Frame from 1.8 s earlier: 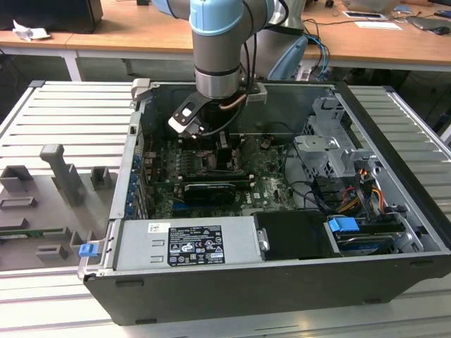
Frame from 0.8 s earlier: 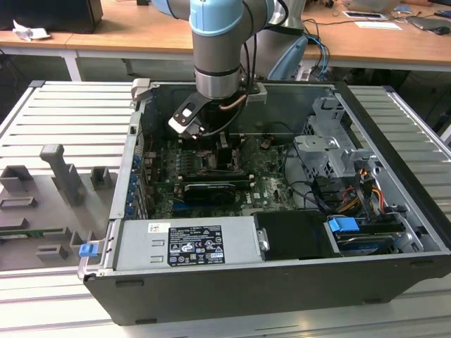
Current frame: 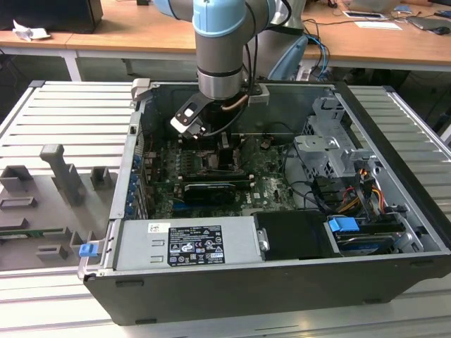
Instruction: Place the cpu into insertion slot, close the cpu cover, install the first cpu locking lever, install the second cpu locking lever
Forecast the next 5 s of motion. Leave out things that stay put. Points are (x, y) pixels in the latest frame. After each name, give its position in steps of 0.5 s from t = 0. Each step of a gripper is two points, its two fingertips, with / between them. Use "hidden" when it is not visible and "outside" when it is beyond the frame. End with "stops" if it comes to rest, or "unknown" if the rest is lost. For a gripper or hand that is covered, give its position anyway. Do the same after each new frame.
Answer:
gripper: (224, 173)/(220, 157) (224, 173)/(220, 157) (224, 172)/(220, 156) (224, 172)/(220, 156) (224, 169)/(220, 153) (224, 168)/(221, 159) (223, 163)/(223, 163) stops

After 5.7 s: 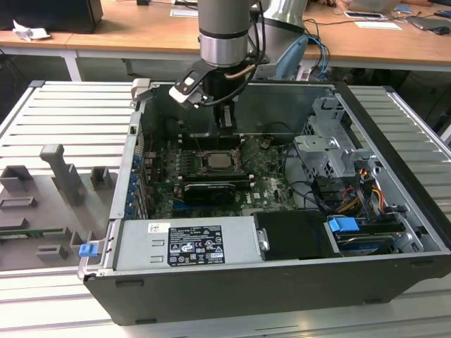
gripper: (224, 148)/(224, 147) (228, 142)/(228, 142) (236, 142)/(236, 142) (241, 143)/(241, 142) (245, 143)/(245, 143) (253, 143)/(253, 143) (256, 143)/(256, 143) (262, 143)/(262, 143) (265, 143)/(265, 143) stops

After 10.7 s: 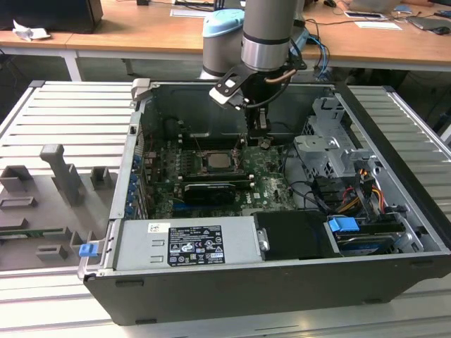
metal CPU socket cover: (235, 152) (231, 155) (227, 157) (222, 160) stops
gripper: (252, 147)/(252, 147) (243, 149)/(243, 148) (232, 150)/(232, 150) (228, 152)/(227, 151) (225, 152)/(225, 152) stops

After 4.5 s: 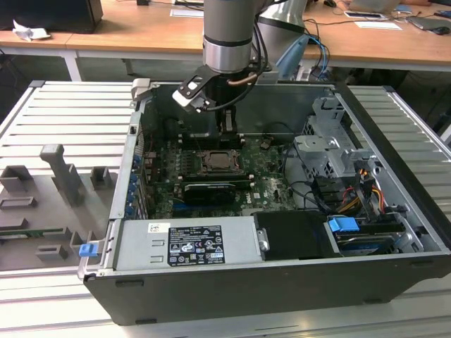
gripper: (224, 150)/(224, 150) (224, 150)/(224, 150) (224, 149)/(224, 149) (224, 148)/(224, 148) (225, 146)/(225, 146) (225, 143)/(225, 143) stops

